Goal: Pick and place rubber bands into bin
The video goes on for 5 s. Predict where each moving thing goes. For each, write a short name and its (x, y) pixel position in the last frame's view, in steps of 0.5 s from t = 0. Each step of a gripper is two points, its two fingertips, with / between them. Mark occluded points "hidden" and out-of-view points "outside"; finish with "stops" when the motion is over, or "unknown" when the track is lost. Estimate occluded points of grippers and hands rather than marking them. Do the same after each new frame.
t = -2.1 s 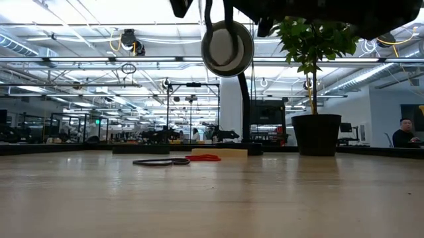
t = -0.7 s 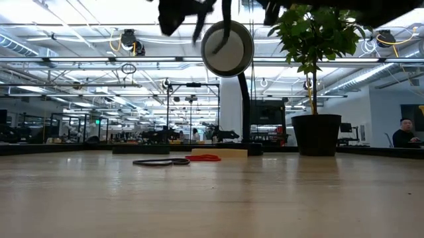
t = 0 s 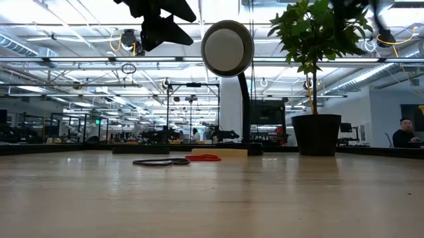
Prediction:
thick black rubber band: (371, 12) (409, 32) hidden hidden hidden hidden hidden hidden hidden hidden hidden
robot's left gripper: (192, 43)/(195, 21) (194, 45)/(198, 24) (195, 48)/(200, 30) (196, 48)/(200, 29) (196, 48)/(200, 29) (195, 48)/(200, 29) (186, 67)/(190, 57) (176, 126)/(180, 123) (172, 143)/(176, 142) (174, 157)/(177, 160) (172, 163)/(175, 164)
robot's right gripper: outside outside outside outside outside outside outside/(406, 45) (402, 34)/(385, 48) (393, 38)/(379, 50) stops

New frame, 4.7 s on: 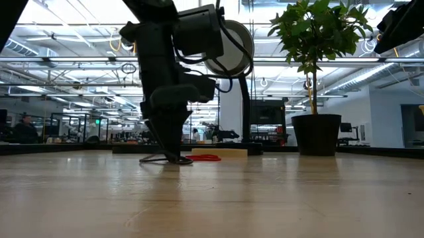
thin black rubber band: (166, 158) (167, 158) (167, 158) (173, 151) (234, 98) (276, 68) (275, 70) (272, 71) (268, 71) (295, 42) hidden
robot's left gripper: (172, 161)/(177, 163) (173, 164)/(174, 165) (175, 156)/(175, 156) (179, 147)/(179, 147) (238, 65)/(238, 65) (266, 30)/(266, 30) (268, 28)/(268, 28) (269, 26)/(269, 26) (268, 28)/(270, 24) (255, 51)/(265, 30) (232, 75)/(242, 55)
robot's right gripper: (392, 39)/(378, 51) (392, 39)/(377, 50) (392, 39)/(377, 50) (391, 33)/(375, 46) (349, 4)/(335, 21) (307, 4)/(297, 24) (284, 26)/(277, 43) (277, 28)/(274, 37) (277, 23)/(276, 24) outside outside

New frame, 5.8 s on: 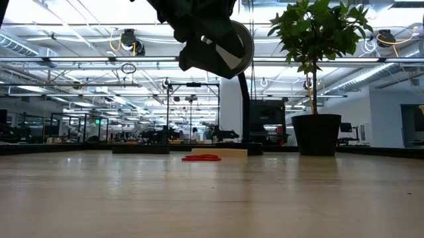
red rubber band: (203, 158) (203, 158) (203, 158) (203, 158) (203, 158) (203, 158) (203, 158) (203, 158) (203, 158) (203, 158) (217, 140)
robot's left gripper: (232, 76)/(242, 56) (231, 77)/(242, 59) (232, 77)/(242, 59) (232, 77)/(243, 58) (232, 77)/(242, 60) (230, 81)/(242, 66) (204, 98)/(215, 95) (201, 138)/(210, 143) (200, 152)/(208, 158) (206, 156)/(207, 157) (209, 153)/(209, 153)
robot's right gripper: outside outside outside outside outside (398, 13)/(383, 32) outside/(356, 9) outside/(351, 13) outside/(351, 14) stops

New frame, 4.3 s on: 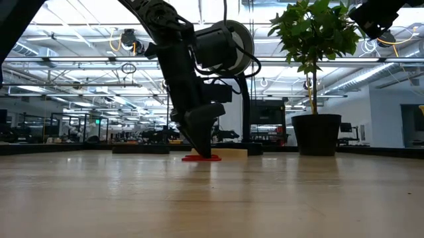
red rubber band: (203, 158) (203, 158) (238, 114) (263, 73) (271, 34) (276, 10) (275, 8) (274, 5) (300, 15) (326, 25) hidden
robot's left gripper: (202, 155)/(207, 158) (208, 157)/(208, 157) (218, 125)/(218, 125) (259, 23)/(259, 23) outside outside outside outside (259, 20)/(265, 0) (205, 78)/(211, 63) (204, 83)/(210, 70)
robot's right gripper: outside/(352, 16) outside/(352, 16) outside/(352, 16) outside outside outside outside outside outside outside outside

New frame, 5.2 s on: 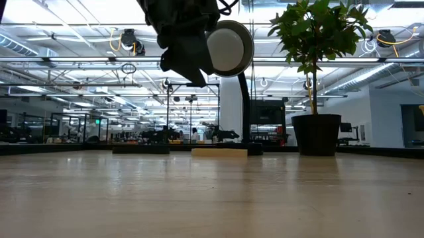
robot's left gripper: (204, 85)/(212, 73) (205, 86)/(213, 74) (211, 82)/(219, 70) (211, 82)/(219, 70) (212, 81)/(221, 68) (213, 80)/(221, 68) (164, 103)/(172, 104) (133, 109)/(139, 113) (143, 117)/(149, 119) (140, 140)/(143, 142) (128, 149)/(131, 151)
robot's right gripper: outside outside outside outside outside outside outside outside/(360, 4) outside/(349, 12) (339, 8)/(338, 22) (333, 14)/(333, 27)

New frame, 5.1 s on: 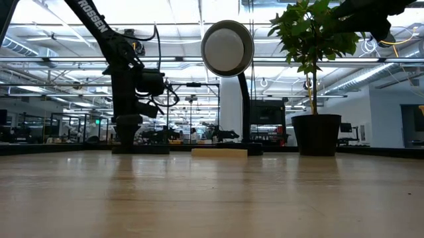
wide dark rubber band: (140, 149) (140, 149) (139, 121) (137, 86) (232, 3) (242, 3) (244, 3) (244, 3) (243, 3) (241, 3) (239, 3)
robot's left gripper: (128, 149)/(130, 152) (129, 151)/(130, 151) (122, 133)/(122, 133) (124, 83)/(124, 83) outside outside outside outside outside outside outside
robot's right gripper: (332, 15)/(333, 27) (332, 16)/(332, 27) (335, 15)/(334, 27) (338, 15)/(335, 27) (340, 8)/(333, 21) outside outside outside outside outside outside

